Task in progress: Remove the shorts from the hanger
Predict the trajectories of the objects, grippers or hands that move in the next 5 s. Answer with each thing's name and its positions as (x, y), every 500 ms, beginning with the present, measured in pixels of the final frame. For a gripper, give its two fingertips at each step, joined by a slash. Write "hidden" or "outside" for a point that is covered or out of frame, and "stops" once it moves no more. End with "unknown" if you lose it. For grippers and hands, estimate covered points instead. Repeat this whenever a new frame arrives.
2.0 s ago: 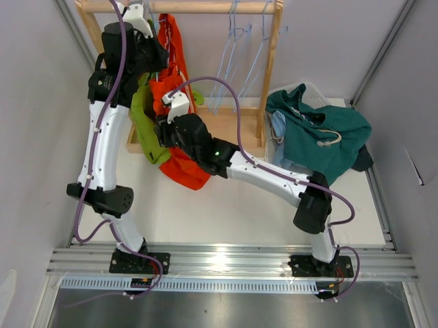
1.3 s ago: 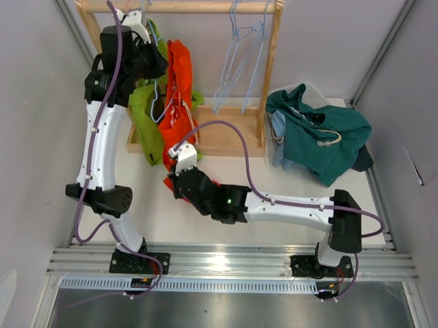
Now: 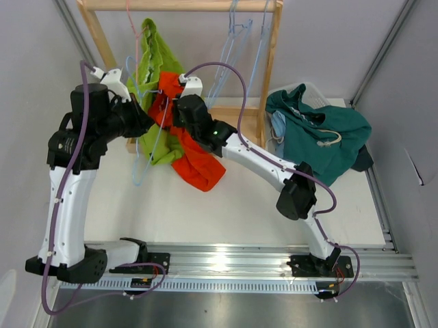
orange shorts: (186, 137) (193, 144) (200, 150) (211, 175) (214, 180) (226, 190) (277, 168) (317, 119) (315, 113) (307, 123) (307, 123)
lime green shorts: (159, 99) (161, 100) (164, 104) (164, 109) (164, 109) (164, 109) (164, 109) (164, 109) (163, 109) stops
light blue wire hanger: (145, 123) (153, 127) (154, 97) (166, 69) (176, 58) (178, 58) (179, 60) (178, 60) (180, 58) stops
robot's left gripper: (152, 121)/(152, 121) (168, 143)/(168, 143) (160, 86)/(160, 86) (171, 57)/(171, 57) (183, 52)/(183, 52) (180, 68)/(188, 68) (166, 94)/(191, 95) (156, 111)/(181, 112) (131, 71)/(161, 69) (115, 45)/(140, 36) (137, 52)/(145, 49)
robot's right gripper: (174, 111)/(174, 111) (182, 131)/(182, 131) (199, 184)/(199, 184) (222, 203)/(222, 203) (226, 201)/(226, 201) (241, 187)/(241, 187) (306, 91)/(306, 91) (372, 0)/(372, 0) (323, 82)/(333, 86) (310, 119)/(333, 131) (305, 138)/(328, 148)

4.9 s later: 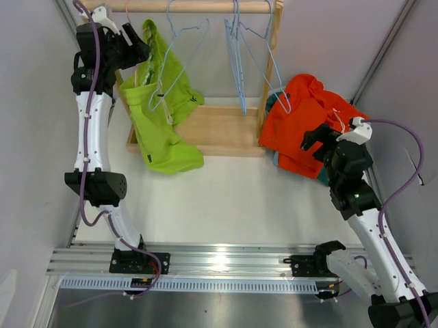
lime green shorts: (162, 108) (160, 107) (158, 104) (155, 102) (152, 99) (152, 98) (151, 97) (160, 112) (169, 126) (173, 133) (174, 150)
pink wire hanger: (138, 58) (136, 58) (134, 57) (131, 55) (129, 53) (129, 54) (130, 55) (133, 63) (136, 72) (138, 74) (136, 96)
robot's left gripper: (131, 55)/(149, 48) (142, 50)/(142, 50) (141, 48)/(141, 48) (137, 45)/(137, 45) (135, 43)/(135, 43) (134, 43)/(134, 43) (137, 48)/(137, 48) (139, 47)/(139, 47) (140, 55)/(140, 55) (144, 63)/(144, 63) (139, 83)/(139, 83)
robot's right gripper: (307, 133)/(331, 143) (290, 143)/(314, 150) (159, 145)/(186, 130) (121, 155)/(145, 138) (140, 149)/(140, 149) (159, 212)/(159, 212) (130, 164)/(157, 148) (133, 146)/(145, 140) (160, 194)/(160, 194) (168, 190)/(168, 190) (166, 134)/(166, 134)

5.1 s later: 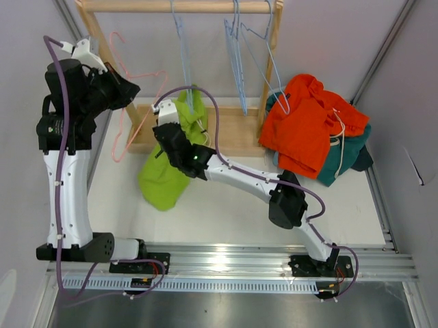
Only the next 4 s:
lime green shorts: (174, 152) (178, 152) (186, 181) (222, 185) (301, 162) (311, 143) (319, 129) stops
pink wire hanger: (136, 99) (129, 72) (137, 53) (143, 53) (145, 51) (145, 52) (145, 53) (143, 54) (140, 55)
robot's left gripper: (138, 88)/(138, 88) (129, 62)/(129, 62) (143, 41)/(143, 41) (144, 55)/(151, 54) (135, 83)/(158, 77) (137, 113)/(160, 108) (138, 124)/(160, 120) (127, 133)/(152, 130) (135, 166)/(158, 168)
robot's right gripper: (166, 129)/(166, 129) (181, 163)/(181, 163) (198, 218)/(198, 218) (234, 201)/(234, 201) (327, 101)/(327, 101) (380, 11)/(380, 11) (320, 105)/(343, 113) (347, 103)/(376, 115) (304, 181)/(327, 172)

